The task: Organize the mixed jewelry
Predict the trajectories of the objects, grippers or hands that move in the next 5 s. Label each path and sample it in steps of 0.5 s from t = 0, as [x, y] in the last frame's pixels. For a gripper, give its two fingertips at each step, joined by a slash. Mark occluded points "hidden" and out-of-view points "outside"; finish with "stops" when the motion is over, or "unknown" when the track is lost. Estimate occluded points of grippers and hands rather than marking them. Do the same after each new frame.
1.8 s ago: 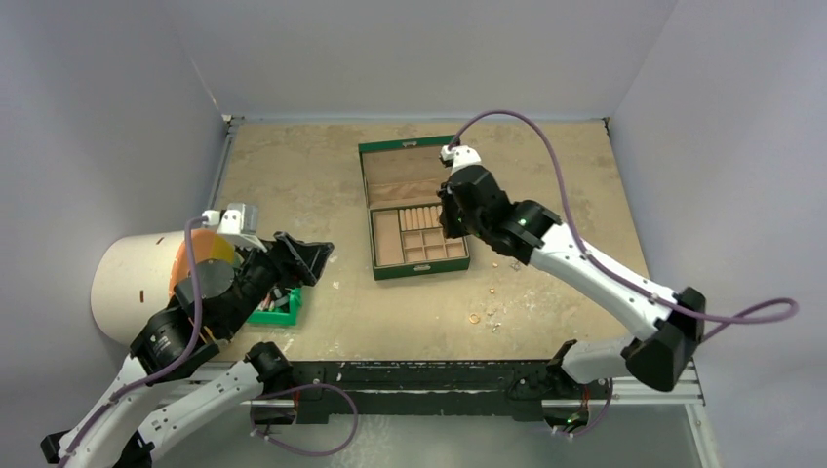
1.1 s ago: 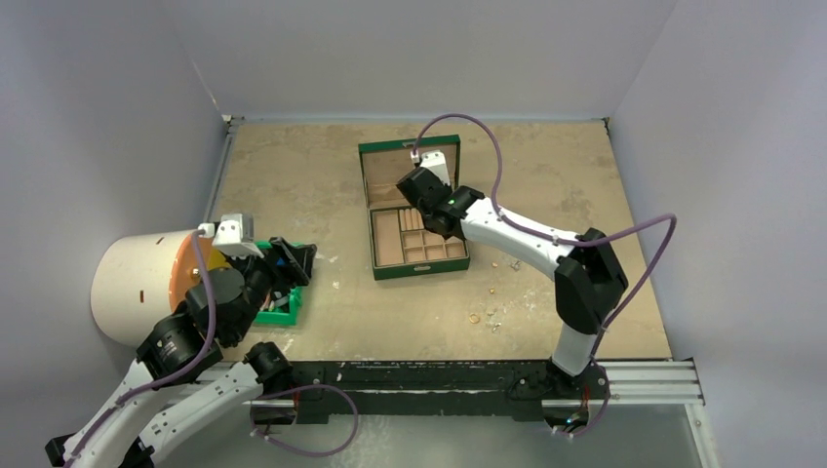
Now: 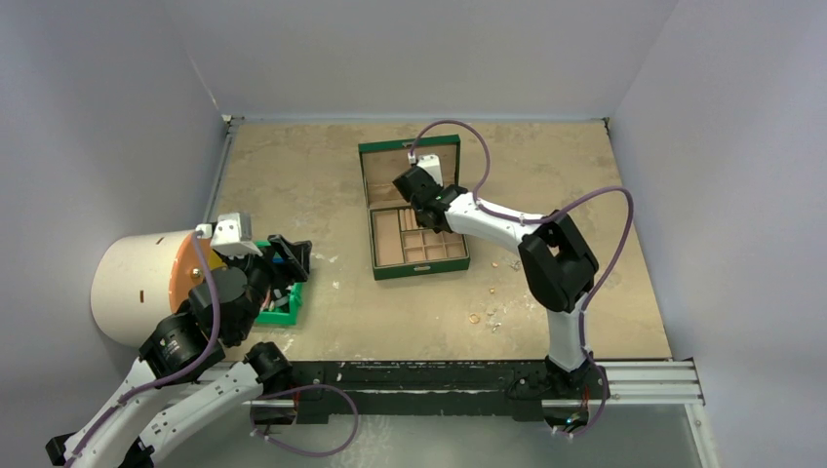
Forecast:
gold ring: [474, 318] [474, 318] [474, 318] [474, 318] [474, 318] [474, 318] [474, 318] [474, 318] [474, 318] [468, 303] [453, 273]
robot's left gripper: [275, 244]/[308, 241] [275, 245]/[308, 241] [274, 245]/[307, 242] [275, 245]/[307, 242] [275, 245]/[308, 242] [276, 245]/[309, 242] [276, 245]/[309, 242] [276, 245]/[309, 242] [276, 245]/[309, 242] [298, 246]/[331, 246] [358, 251]/[384, 253]
robot's right gripper: [432, 215]/[432, 215] [431, 216]/[431, 216] [428, 213]/[432, 213] [449, 222]/[457, 222] [473, 280]/[480, 280] [475, 314]/[483, 316] [474, 311]/[481, 314] [477, 315]/[483, 317] [480, 317]/[480, 317] [476, 307]/[476, 307] [458, 265]/[458, 265]

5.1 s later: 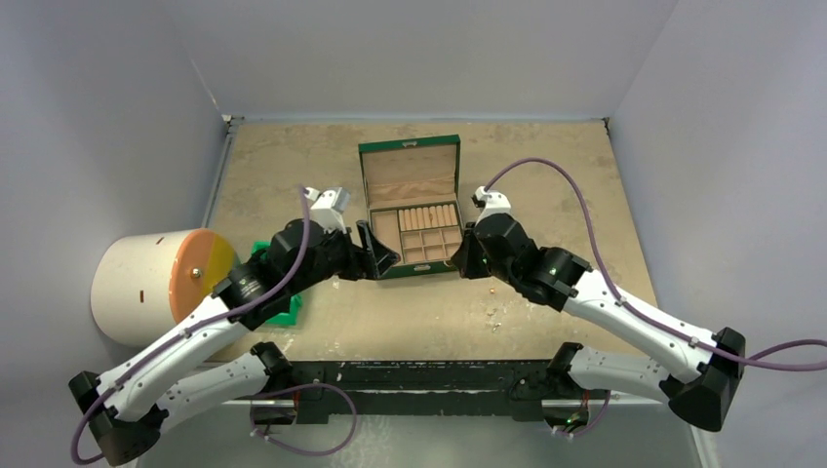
gold ring: [448, 264] [420, 266] [407, 264] [403, 261] [402, 261] [402, 260] [401, 260] [397, 266] stops
robot's left gripper: [373, 254]/[398, 256] [391, 257]/[405, 254] [398, 264]/[405, 262] [401, 262]/[404, 261] [401, 261]/[402, 261] [400, 260]/[401, 259] [398, 258]/[398, 259] [394, 265]/[394, 265] stops
robot's right gripper: [452, 258]/[452, 258] [423, 260]/[423, 260] [411, 259]/[411, 259] [406, 259]/[406, 259] [406, 259]/[406, 259] [410, 265]/[419, 260] [408, 269]/[417, 261] [395, 267]/[401, 259] stops

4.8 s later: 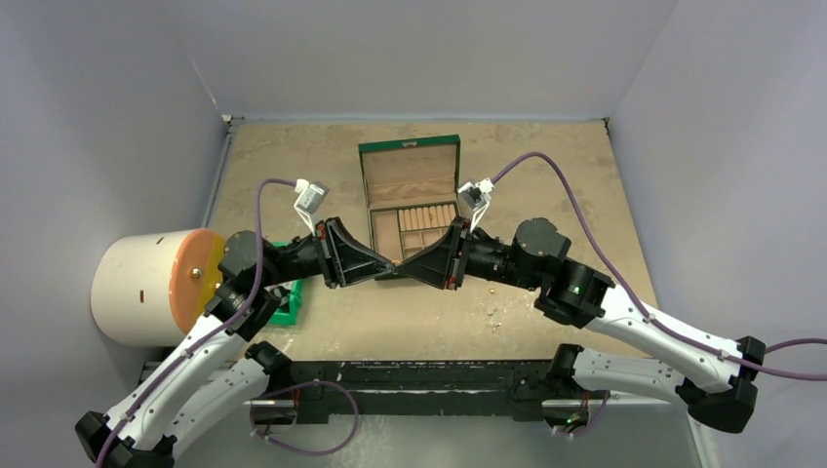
robot's left gripper: [393, 264]/[393, 265] [393, 265]/[393, 265] [393, 265]/[393, 266] [380, 249]/[389, 258] [324, 236]/[348, 242] [292, 237]/[320, 239] [289, 241]/[318, 240] stops
robot's right gripper: [398, 266]/[400, 264] [399, 265]/[401, 264] [400, 265]/[400, 265] [407, 256]/[407, 256] [431, 231]/[431, 231] [445, 219]/[445, 219] [443, 215]/[443, 215] [444, 212]/[444, 212] [440, 216]/[440, 216] stops

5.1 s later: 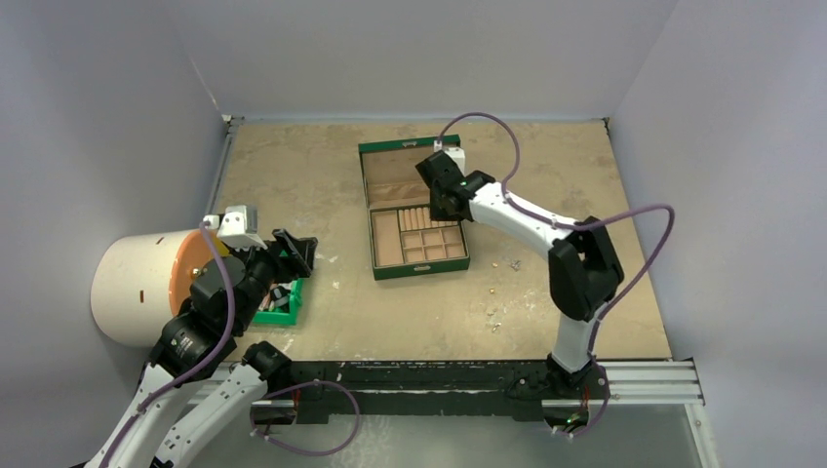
robot's right gripper: [440, 214]/[445, 214] [472, 231]/[480, 231] [494, 285]/[504, 287] [488, 283]/[495, 284] [491, 288]/[496, 289] [493, 289]/[494, 290] [494, 289]/[494, 289] [483, 246]/[483, 246] [463, 239]/[463, 239] [450, 231]/[450, 231] [449, 233]/[451, 233]

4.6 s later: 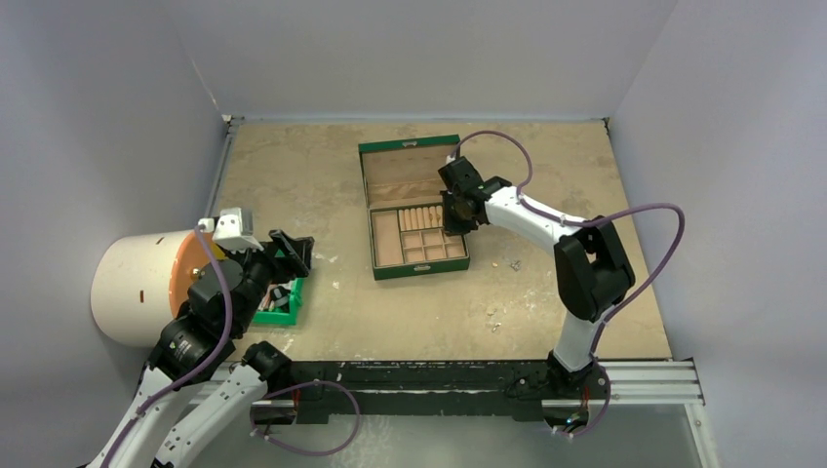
robot's right gripper: [448, 232]/[448, 232] [449, 232]/[453, 232] [476, 219]/[483, 219] [495, 253]/[504, 254] [489, 257]/[496, 258] [491, 256]/[494, 256] [493, 257]/[494, 258] [495, 256]/[495, 256] [489, 230]/[489, 230] [460, 222]/[460, 222] [455, 232]/[455, 232]

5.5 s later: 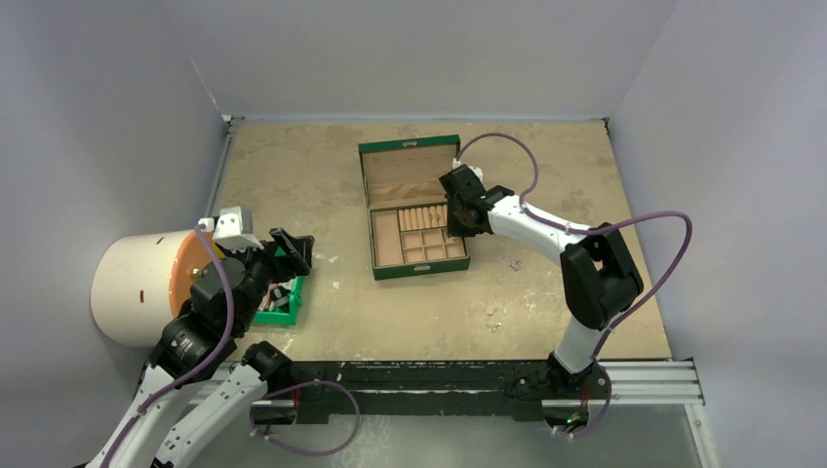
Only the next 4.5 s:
small silver earring: [517, 264] [517, 264] [517, 264] hidden hidden hidden hidden [504, 261] [479, 235] [445, 231]
robot's right gripper: [453, 232]/[456, 232] [465, 221]/[470, 222] [508, 249]/[518, 251] [513, 262]/[529, 267] [509, 261]/[522, 266] [507, 262]/[514, 265] [506, 263]/[506, 263] [506, 257]/[506, 257] [482, 229]/[482, 229] [444, 228]/[445, 228]

